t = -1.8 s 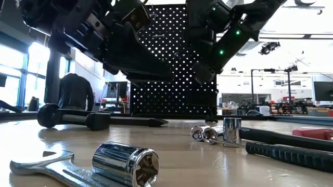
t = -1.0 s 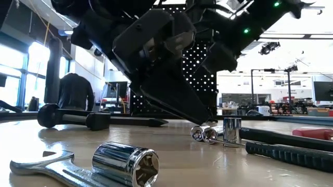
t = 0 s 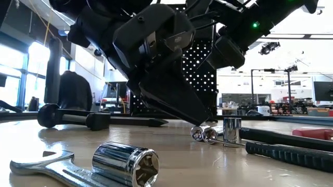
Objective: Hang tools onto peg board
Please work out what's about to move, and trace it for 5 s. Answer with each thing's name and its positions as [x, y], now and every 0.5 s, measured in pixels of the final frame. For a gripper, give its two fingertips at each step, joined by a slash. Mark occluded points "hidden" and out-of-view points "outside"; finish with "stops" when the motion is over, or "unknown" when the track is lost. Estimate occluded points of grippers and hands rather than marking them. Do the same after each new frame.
small chrome socket: [200, 133] [196, 132] [191, 132] [189, 129] [192, 111] [200, 61] hidden hidden hidden hidden hidden
robot's left gripper: [202, 112]/[206, 109] [205, 111]/[210, 107] [195, 124]/[199, 123] [187, 130]/[189, 131] [198, 106]/[199, 105] [203, 40]/[204, 36] outside outside outside outside outside
robot's right gripper: [199, 71]/[201, 65] [199, 71]/[201, 65] [198, 70]/[201, 65] [198, 70]/[201, 65] [203, 59]/[207, 53] [212, 38]/[215, 32] [224, 8]/outside outside outside outside outside

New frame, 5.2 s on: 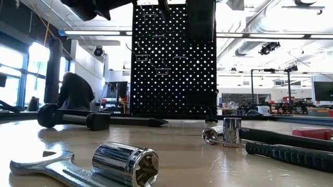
robot's left gripper: outside outside outside outside outside [197, 14]/[197, 2] [173, 41]/[173, 32] [163, 44]/[161, 37] [163, 48]/[161, 41] [175, 83]/[172, 76] [177, 71]/[171, 62]
robot's right gripper: outside outside outside outside outside [202, 18]/[203, 14] [195, 53]/[196, 50] [195, 75]/[196, 73] [198, 81]/[200, 80] [198, 83]/[200, 82] [197, 83]/[200, 82]

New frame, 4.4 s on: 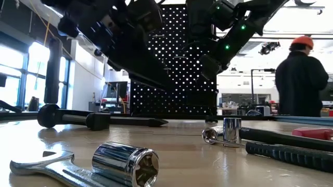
small chrome socket: [213, 135] [213, 135] [213, 135] [213, 135] [213, 135] [216, 135] [216, 135] [214, 134] [213, 117] [212, 90] [210, 66]
medium chrome socket: [232, 132] [232, 132] [232, 132] [232, 132] [232, 132] [233, 132] [235, 131] [239, 131] stops
black screwdriver: [284, 155] [284, 155] [284, 155] [284, 155] [284, 155] [285, 153] [282, 149] [275, 145] [268, 143] [262, 142] [258, 142]
robot's left gripper: [173, 80]/[171, 74] [179, 73]/[176, 66] [180, 74]/[173, 67] [209, 98]/[205, 96] [215, 98]/[209, 95] [226, 128]/[221, 130] [225, 130]/[222, 133] [222, 132]/[219, 135] [209, 122]/[205, 123] [210, 116]/[207, 116] [214, 55]/[211, 49]
robot's right gripper: [199, 83]/[200, 82] [197, 83]/[201, 82] [195, 78]/[197, 78] [202, 69]/[203, 68] [204, 65]/[205, 64] [204, 65]/[204, 64] [204, 65]/[205, 65] [205, 65]/[205, 64] [211, 65]/[209, 65] [220, 92]/[214, 86] [218, 75]/[212, 66]

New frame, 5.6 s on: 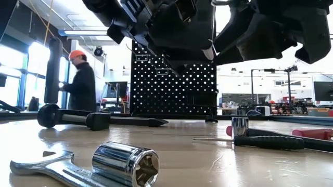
robot's left gripper: [213, 49]/[210, 40] [217, 42]/[215, 31] [218, 28]/[214, 16] [218, 27]/[214, 12] [212, 33]/[206, 12] [207, 42]/[201, 21] [174, 81]/[171, 66] [145, 64]/[140, 55] [131, 53]/[124, 46] [132, 51]/[125, 43] [135, 44]/[127, 34]
robot's right gripper: [212, 61]/[206, 52] [202, 43]/[197, 36] [200, 40]/[198, 37] [199, 38]/[197, 35] [201, 37]/[200, 36] [203, 43]/[202, 41] [204, 56]/[203, 53] [191, 72]/[191, 69] [192, 83]/[193, 81] [194, 86]/[196, 84] [193, 87]/[197, 84]

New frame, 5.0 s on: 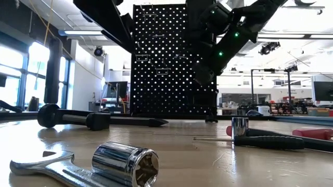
robot's left gripper: [135, 44]/[127, 34] [141, 37]/[132, 23] [145, 46]/[135, 33] [149, 43]/[139, 29] [155, 37]/[148, 23] [166, 49]/[159, 30] [169, 49]/[163, 28] [168, 45]/[162, 24] [206, 95]/[211, 90] [226, 103]/[236, 99] [233, 111]/[246, 108]
robot's right gripper: [193, 87]/[197, 84] [192, 66]/[196, 64] [200, 56]/[201, 57] [213, 50]/[211, 54] [215, 50]/[212, 53] [223, 44]/[217, 48] [223, 44]/[217, 48] [223, 44]/[217, 48] [222, 43]/[217, 47] [220, 41]/[215, 45] [219, 40]/[214, 45]

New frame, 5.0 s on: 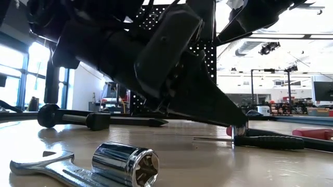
medium chrome socket: [240, 130] [242, 130] hidden [240, 110] [224, 41] [215, 20] [212, 7] [211, 2] hidden hidden hidden
robot's left gripper: [233, 111]/[246, 108] [247, 120]/[260, 119] [252, 122]/[256, 122] [247, 99]/[250, 97] [232, 33]/[233, 28] [217, 2]/outside outside outside outside stops
robot's right gripper: [219, 40]/[214, 45] [219, 41]/[214, 45] [220, 42]/[215, 46] [236, 35]/[225, 37] [252, 15]/[239, 16] [228, 12]/[221, 6] [218, 10]/[211, 5] outside outside [200, 3]/outside [199, 2]/outside

